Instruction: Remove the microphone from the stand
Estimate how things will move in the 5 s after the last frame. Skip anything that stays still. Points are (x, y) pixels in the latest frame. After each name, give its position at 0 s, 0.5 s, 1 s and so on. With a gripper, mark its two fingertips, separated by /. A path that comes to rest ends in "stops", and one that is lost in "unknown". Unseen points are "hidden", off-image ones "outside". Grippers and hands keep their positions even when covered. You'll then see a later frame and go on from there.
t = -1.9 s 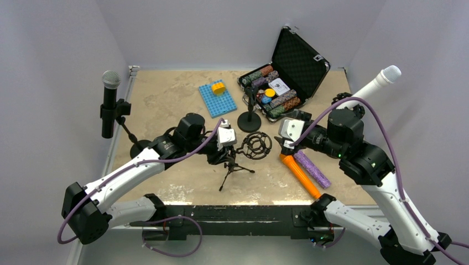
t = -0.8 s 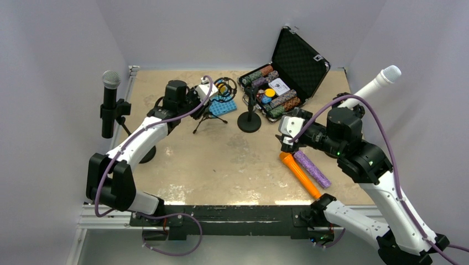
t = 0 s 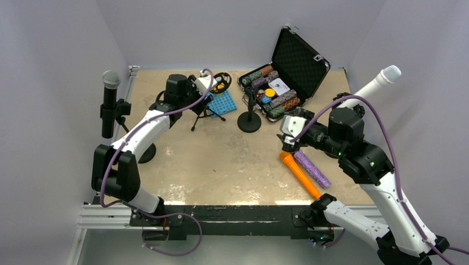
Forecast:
white microphone: (369, 90) (369, 90) (369, 90) (369, 90) (369, 89) (361, 92) (332, 113) (303, 134) (287, 151) (285, 165) (282, 174)
robot's left gripper: (196, 91)/(207, 103) (183, 96)/(199, 111) (207, 119)/(215, 139) (224, 123)/(229, 143) (225, 121)/(230, 141) (225, 123)/(230, 142) (225, 123)/(230, 142) (225, 122)/(230, 143) (224, 122)/(229, 143) (219, 127)/(224, 149) (214, 132)/(219, 156)
robot's right gripper: (278, 133)/(285, 112) (277, 132)/(284, 111) (306, 88)/(324, 75) (365, 94)/(386, 99) (354, 89)/(370, 94) (355, 88)/(367, 92) (360, 76)/(370, 78) (312, 92)/(320, 86) (279, 167)/(282, 162) (280, 172)/(284, 167) (282, 177)/(285, 173)

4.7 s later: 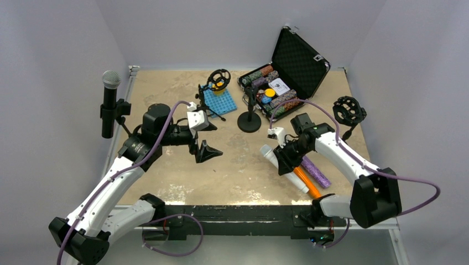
white microphone: (284, 169) (281, 178) (277, 187) (274, 195) (273, 198) stops
round-base stand with ring shock mount: (344, 127) (344, 127) (344, 127) (344, 127) (344, 127) (344, 127) (344, 127) (336, 121) (315, 119) (271, 141) (250, 160)
robot's left gripper: (217, 129)/(222, 152) (213, 132)/(219, 156) (211, 131)/(218, 154) (214, 135)/(219, 156) (222, 170)/(215, 188) (233, 170)/(225, 188) (233, 166)/(226, 184) (231, 163)/(225, 182) (224, 160)/(219, 181) (221, 153)/(220, 177) (224, 149)/(226, 172)
robot's right gripper: (280, 173)/(284, 169) (282, 179)/(286, 174) (282, 179)/(288, 172) (282, 166)/(287, 156) (298, 116)/(314, 101) (339, 102)/(361, 98) (346, 104)/(365, 102) (356, 106)/(362, 105) (334, 99)/(336, 98) (290, 123)/(291, 120) (255, 151)/(254, 148)

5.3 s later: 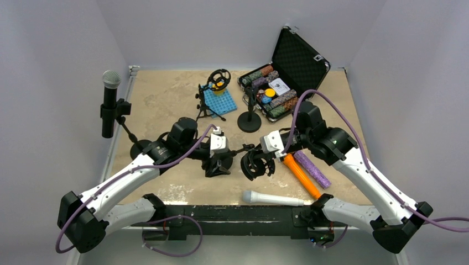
round-base stand with ring shock mount: (245, 162) (246, 164) (248, 167) (249, 170) (246, 162) (241, 150) (242, 157) (245, 165) (243, 160) stops
robot's left gripper: (230, 152)/(230, 172) (233, 145)/(232, 161) (240, 148)/(237, 161) (244, 161)/(241, 169) (241, 156)/(240, 161) (236, 145)/(238, 150) (234, 143)/(237, 165) (243, 157)/(238, 169) (240, 160)/(239, 164) (234, 146)/(239, 154) (240, 143)/(241, 161)
robot's right gripper: (250, 155)/(249, 152) (258, 157)/(257, 154) (265, 170)/(264, 168) (266, 172)/(265, 169) (263, 157)/(262, 154) (269, 132)/(270, 132) (270, 139)/(270, 138) (270, 162)/(269, 158) (268, 157)/(268, 154) (265, 133)/(266, 132) (268, 153)/(267, 150)

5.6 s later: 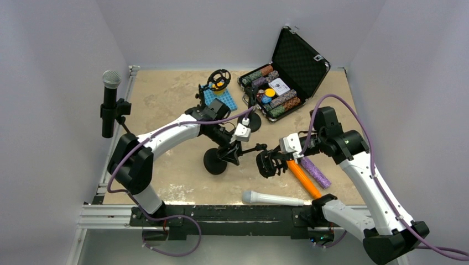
round-base stand with ring shock mount: (245, 160) (241, 154) (243, 154) (246, 157) (259, 147) (269, 141) (267, 144) (269, 142) (271, 131) (271, 127) (271, 127)
robot's left gripper: (242, 156)/(239, 164) (239, 151)/(241, 157) (239, 142)/(241, 160) (242, 155)/(242, 158) (256, 137)/(261, 147) (240, 141)/(249, 155) (237, 140)/(245, 155) (231, 143)/(239, 158) (231, 143)/(239, 159) (195, 106)/(210, 131) (106, 89)/(138, 98)
robot's right gripper: (269, 156)/(268, 153) (265, 138)/(266, 136) (266, 145)/(266, 142) (266, 148)/(266, 146) (268, 124)/(270, 122) (271, 129)/(272, 127) (264, 129)/(265, 127) (268, 134)/(269, 133) (271, 115)/(274, 112) (267, 99)/(282, 85) (262, 103)/(274, 90)

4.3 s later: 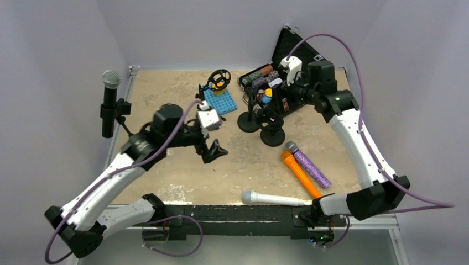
black microphone with silver head: (109, 104) (109, 104) hidden hidden (148, 109) (182, 113) (193, 113) stops
round-base stand with microphone clip: (129, 133) (129, 133) (129, 133) (133, 133) (163, 137) (192, 151) (208, 157) (210, 156) (212, 155) stops
robot's left gripper: (219, 129)/(228, 151) (116, 88)/(148, 101) (97, 94)/(126, 97) (109, 88)/(121, 89) (156, 96)/(165, 102) (199, 99)/(204, 107) (204, 98)/(209, 104) (204, 96)/(209, 103) (204, 97)/(209, 104) (203, 95)/(208, 102) (201, 94)/(206, 101)
robot's right gripper: (268, 106)/(282, 95) (263, 99)/(276, 85) (264, 110)/(276, 96) (264, 115)/(275, 101) (262, 123)/(268, 104) (236, 134)/(237, 111) (216, 135)/(217, 114) (206, 136)/(208, 120) (206, 133)/(207, 123) (206, 137)/(207, 120) (206, 136)/(206, 130)

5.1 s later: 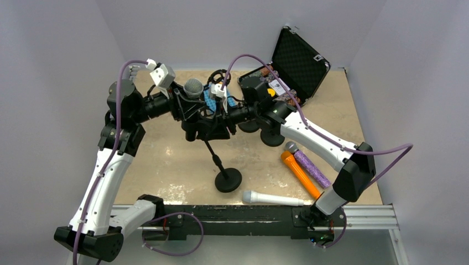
black microphone with silver head: (192, 110) (190, 100) (182, 82) (176, 71) (183, 75) (190, 81) (192, 86) (203, 87) (258, 87) (299, 123) (324, 146)
robot's left gripper: (201, 94)/(206, 102) (197, 79)/(202, 88) (187, 62)/(194, 74) (182, 52)/(189, 64) (191, 55)/(197, 67) (199, 65)/(203, 76) (199, 70)/(203, 81) (194, 61)/(204, 86) (178, 73)/(191, 106) (171, 77)/(188, 103) (168, 66)/(186, 83)
robot's right gripper: (206, 137)/(206, 130) (206, 139)/(205, 128) (207, 139)/(205, 126) (218, 143)/(217, 118) (216, 102)/(223, 76) (192, 105)/(196, 84) (184, 99)/(184, 88) (192, 102)/(192, 91) (254, 95)/(258, 83) (311, 141)/(318, 136) (317, 152)/(322, 148)

